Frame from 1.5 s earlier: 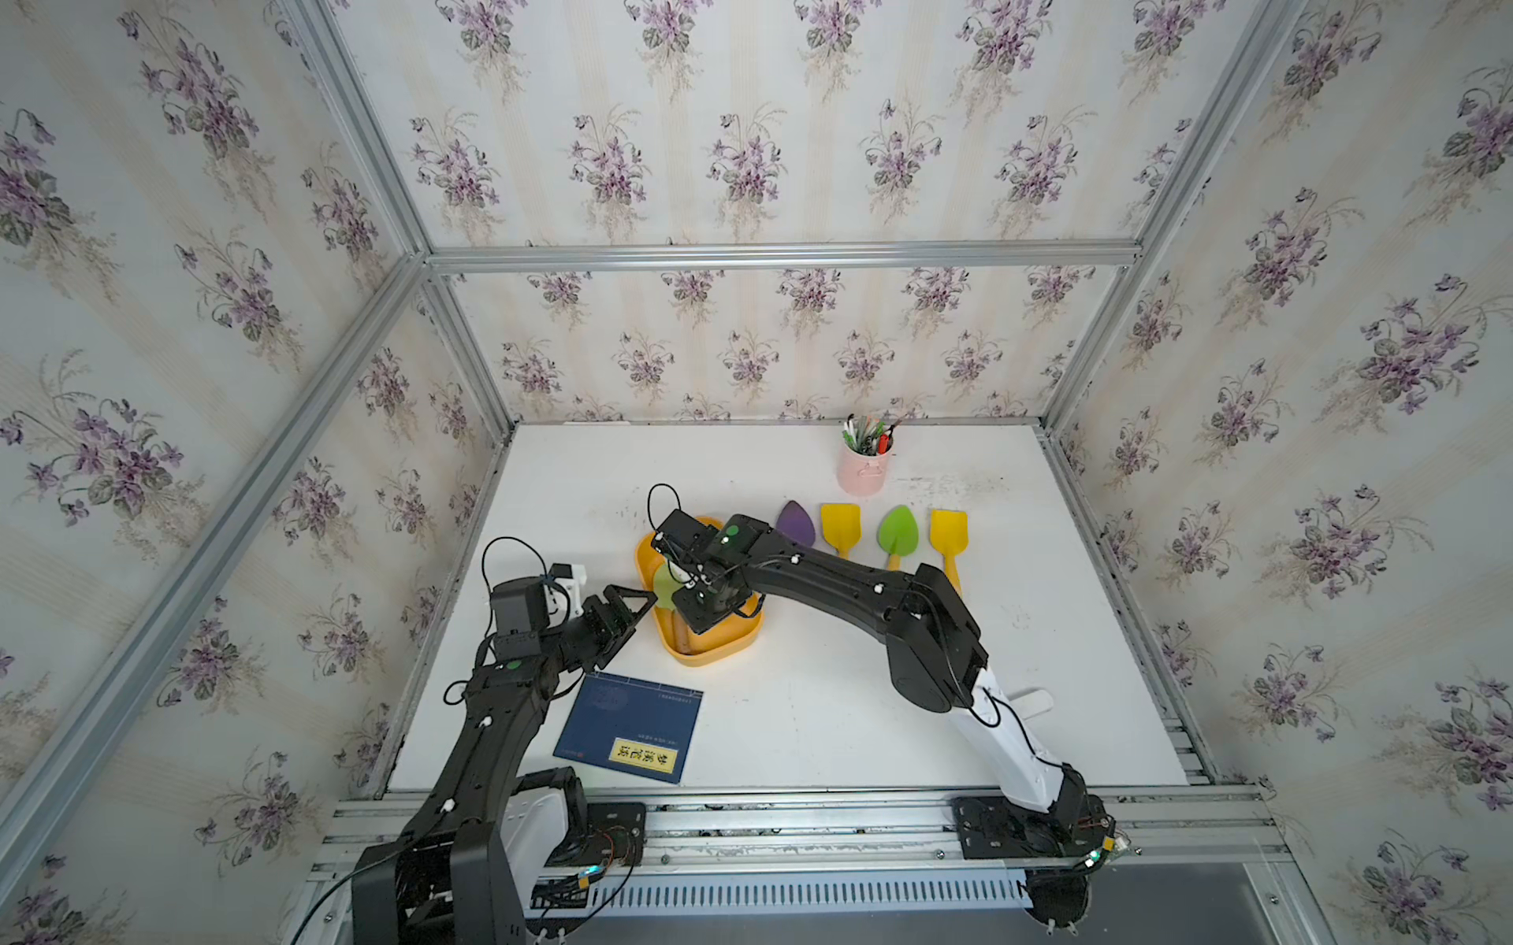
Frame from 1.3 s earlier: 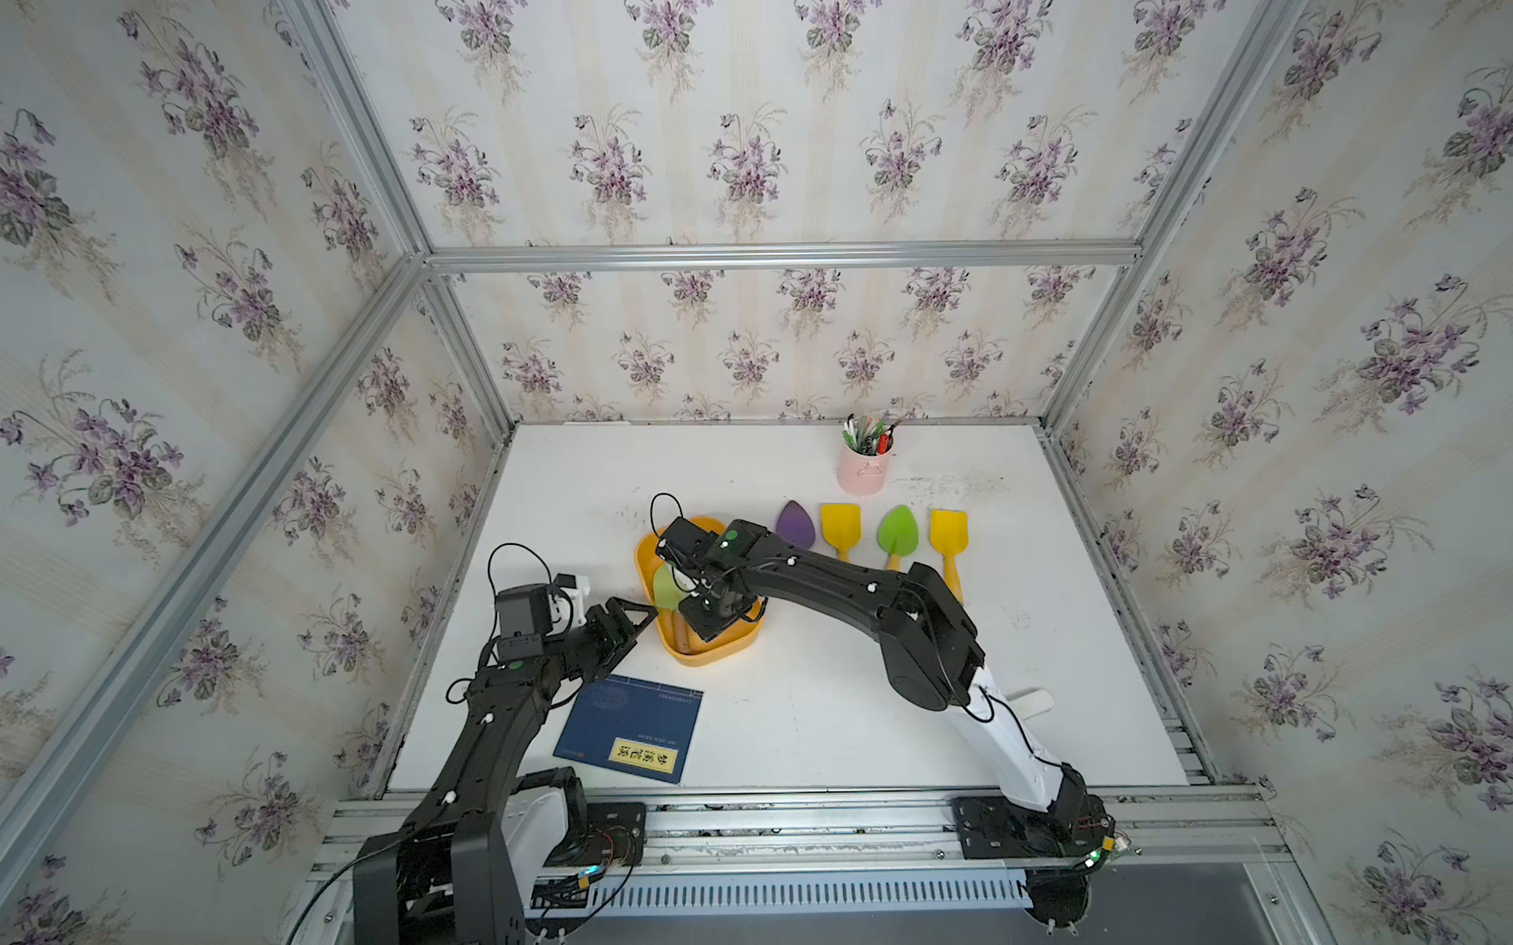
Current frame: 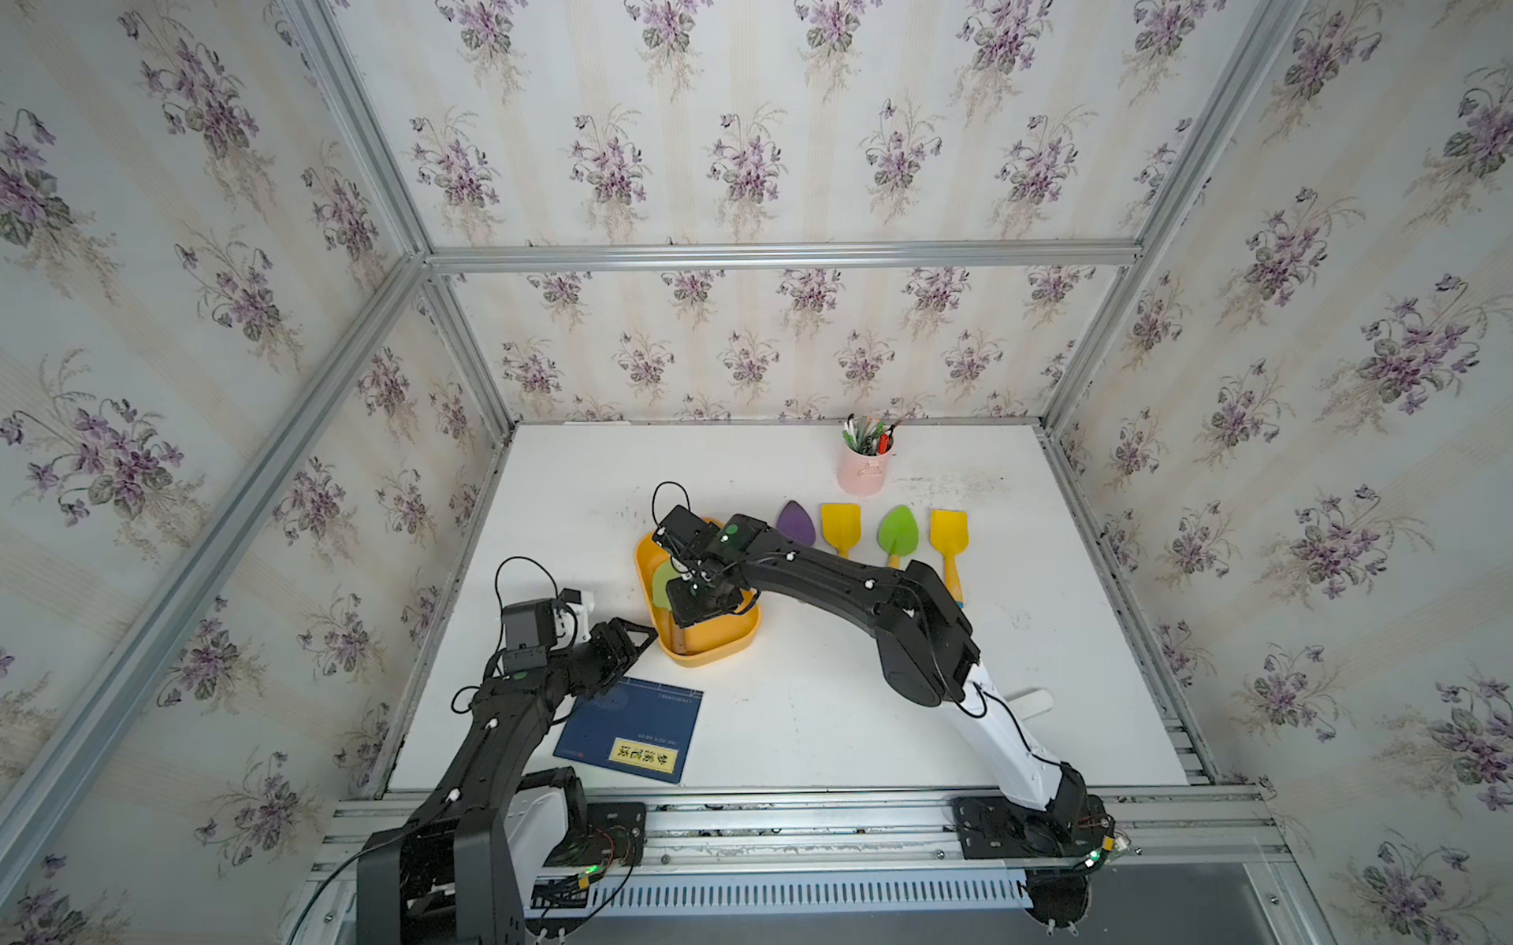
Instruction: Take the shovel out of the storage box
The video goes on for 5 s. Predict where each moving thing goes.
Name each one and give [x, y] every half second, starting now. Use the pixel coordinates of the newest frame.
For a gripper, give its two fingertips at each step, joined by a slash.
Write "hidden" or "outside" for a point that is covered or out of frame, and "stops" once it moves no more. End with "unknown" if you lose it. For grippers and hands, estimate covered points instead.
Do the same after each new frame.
light green shovel with wooden handle: [674, 600] [675, 599] [679, 590] [702, 529] [818, 529] [934, 529] [998, 532] stops
robot's left gripper: [637, 655]/[655, 634] [638, 653]/[657, 631] [639, 643]/[657, 621] [629, 604]/[652, 571] [719, 541]/[746, 515] [849, 513]/[884, 493] [902, 537]/[942, 522] [909, 544]/[950, 531] stops
robot's right gripper: [676, 621]/[702, 612] [676, 636]/[700, 628] [684, 629]/[695, 625] [706, 564]/[719, 561] [802, 536]/[815, 534] [941, 553]/[955, 555] [996, 562]/[1010, 565] [995, 566]/[1008, 569] stops

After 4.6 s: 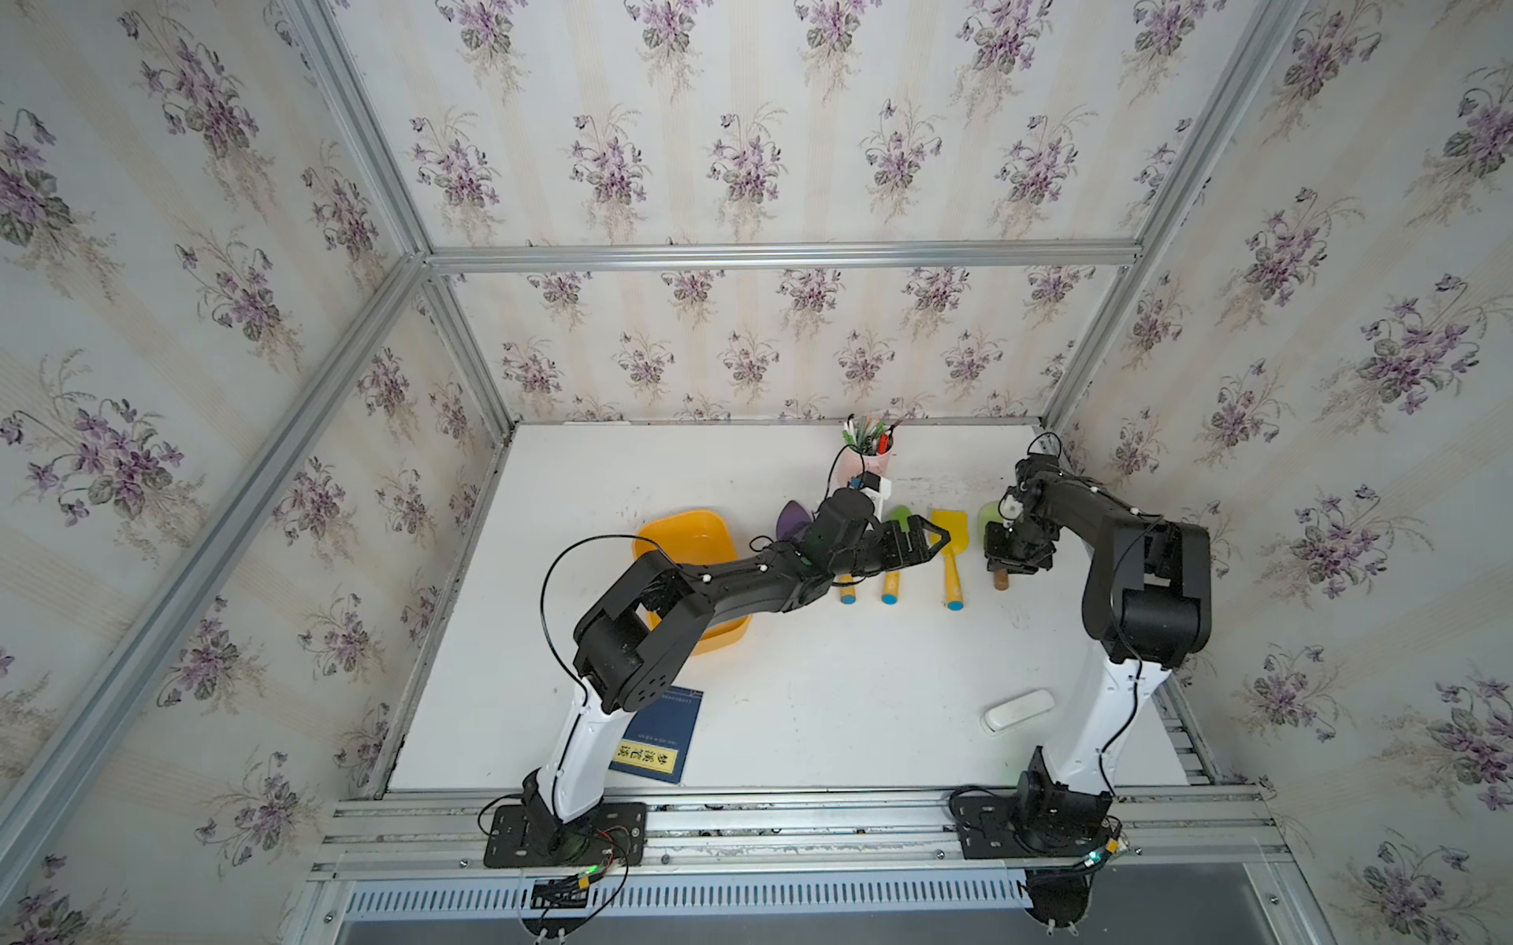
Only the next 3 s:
robot's left gripper: [907, 548]/[948, 536] [904, 549]/[945, 536] [864, 532]/[907, 520] [662, 499]/[723, 502] [563, 560]/[623, 562] [573, 548]/[630, 551] [578, 547]/[634, 551]
robot's right gripper: [988, 569]/[1003, 572] [985, 571]/[1006, 575] [984, 541]/[1028, 551] [912, 532]/[966, 523] [942, 554]/[998, 551] [952, 542]/[1007, 540] [956, 537]/[1011, 538]

